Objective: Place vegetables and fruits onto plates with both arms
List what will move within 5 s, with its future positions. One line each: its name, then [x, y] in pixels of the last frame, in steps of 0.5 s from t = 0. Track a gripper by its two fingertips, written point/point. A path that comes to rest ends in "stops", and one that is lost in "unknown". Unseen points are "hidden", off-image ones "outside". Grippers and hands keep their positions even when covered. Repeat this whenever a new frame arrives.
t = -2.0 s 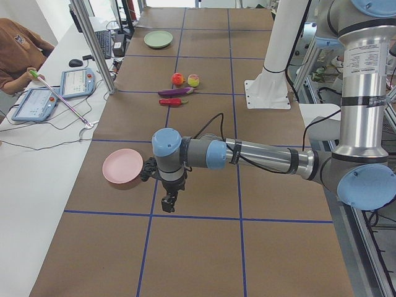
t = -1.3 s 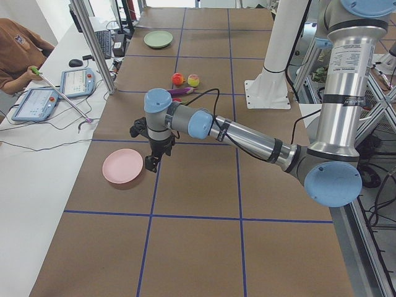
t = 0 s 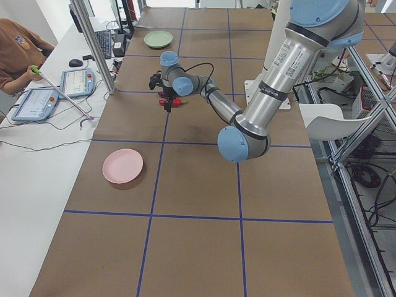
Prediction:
red chili pepper: [172, 102] [172, 102] [172, 102] [172, 102] [170, 103] [161, 108] [144, 117] [132, 128] [128, 145] [123, 162] [120, 173]
robot's left gripper: [169, 112]/[174, 100] [170, 105]/[172, 94] [170, 106]/[173, 96] [170, 108]/[171, 100] [170, 107]/[171, 103] [162, 105]/[163, 101] [147, 115]/[148, 110] [127, 136]/[128, 131] [115, 156]/[116, 151] [115, 164]/[117, 160] [111, 164]/[116, 154]
robot's right gripper: [198, 4]/[200, 0] [197, 5]/[198, 1] [195, 7]/[196, 3] [194, 7]/[195, 3] [192, 7]/[193, 3] [185, 5]/[187, 2] [175, 14]/[177, 10] [171, 34]/[175, 29] [170, 49]/[174, 43] [171, 58]/[175, 52] [170, 65]/[174, 59]

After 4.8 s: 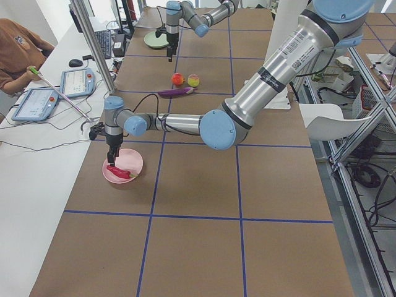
red round fruit: [178, 79] [178, 79] [178, 79] [178, 79] [178, 79] [178, 79] [177, 78] [167, 68] [163, 54] [158, 41] [156, 36]
robot's left gripper: [113, 165]/[116, 158] [109, 160]/[114, 148] [109, 156]/[115, 144] [110, 155]/[116, 143] [111, 155]/[116, 143] [111, 155]/[116, 143] [111, 153]/[117, 141] [128, 131]/[130, 118] [157, 102]/[158, 91] [171, 92]/[171, 82] [171, 96]/[171, 86]
robot's right gripper: [171, 62]/[175, 56] [168, 70]/[172, 63] [171, 76]/[174, 69] [173, 79]/[176, 71] [175, 82]/[178, 74] [176, 83]/[178, 75] [175, 82]/[177, 76] [166, 71]/[169, 65] [158, 54]/[161, 49] [156, 42]/[158, 37] [155, 36]/[156, 31]

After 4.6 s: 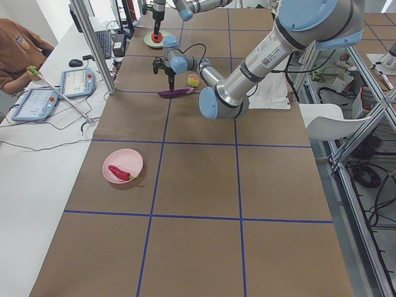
purple eggplant: [176, 92] [176, 92] [176, 92] [172, 91] [163, 87] [150, 93] [136, 106] [121, 118] [116, 133] [118, 147] [123, 154]
robot's left gripper: [172, 92]/[171, 82] [171, 97]/[171, 87] [173, 99]/[173, 90] [173, 96]/[173, 92] [162, 93]/[162, 89] [148, 92]/[148, 88] [133, 101]/[134, 96] [116, 120]/[118, 115] [107, 141]/[110, 137] [112, 153]/[116, 149] [119, 160]/[122, 156]
robot's right gripper: [156, 40]/[157, 34] [155, 35]/[156, 30] [155, 34]/[155, 28] [156, 34]/[156, 29] [156, 36]/[156, 31] [158, 39]/[158, 33] [159, 39]/[158, 33] [161, 37]/[162, 32] [167, 44]/[170, 39] [172, 52]/[176, 47] [176, 58]/[181, 53]

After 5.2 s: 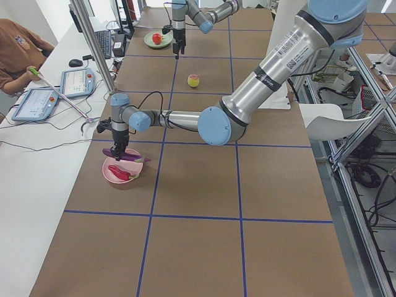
yellow-pink peach: [194, 80] [194, 80] [194, 80] [194, 80] [194, 80] [194, 80] [194, 80] [188, 72] [181, 61] [170, 43] [161, 30]
robot's left gripper: [118, 160]/[122, 156] [110, 156]/[120, 146] [111, 148]/[120, 137] [112, 147]/[121, 137] [112, 147]/[121, 137] [111, 146]/[120, 136] [111, 146]/[120, 136] [113, 140]/[122, 130] [129, 123]/[135, 112] [144, 130]/[150, 117] [147, 143]/[153, 130]
robot's right gripper: [177, 60]/[182, 55] [184, 69]/[189, 64] [190, 78]/[194, 71] [192, 81]/[196, 73] [191, 83]/[195, 75] [192, 84]/[195, 76] [192, 84]/[196, 76] [190, 81]/[193, 74] [180, 65]/[183, 59] [170, 46]/[172, 40] [162, 32]/[163, 25]

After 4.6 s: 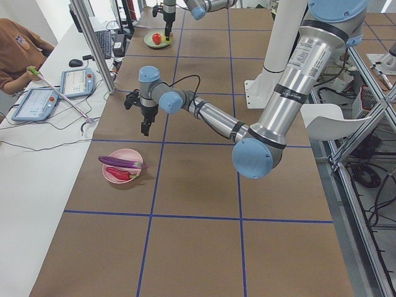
yellow-pink peach: [168, 38] [159, 27] [158, 24] [159, 22] [161, 26] [162, 30] [164, 34] stops
robot's left gripper: [146, 134]/[152, 122] [145, 146]/[153, 133] [142, 161]/[153, 147] [142, 167]/[154, 153] [142, 168]/[154, 154] [142, 168]/[154, 154] [146, 176]/[159, 162] [154, 189]/[167, 173] [158, 204]/[171, 185] [160, 209]/[172, 190] [159, 209]/[171, 190]
robot's right gripper: [168, 42]/[170, 35] [159, 29]/[160, 23] [159, 23]/[158, 17] [161, 26]/[160, 20] [163, 32]/[162, 26] [162, 31]/[161, 24] [167, 20]/[166, 14] [183, 14]/[182, 10] [188, 9]/[188, 5] [192, 7]/[193, 4] [195, 8]/[196, 4]

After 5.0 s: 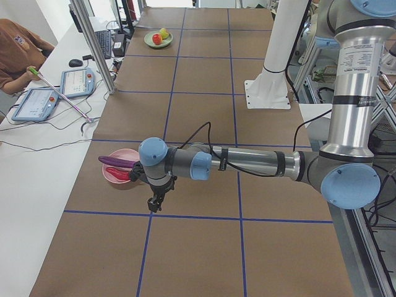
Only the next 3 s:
robot's left gripper: [159, 209]/[171, 190] [156, 214]/[168, 193] [162, 222]/[172, 200] [164, 224]/[174, 202] [163, 221]/[174, 200] stops

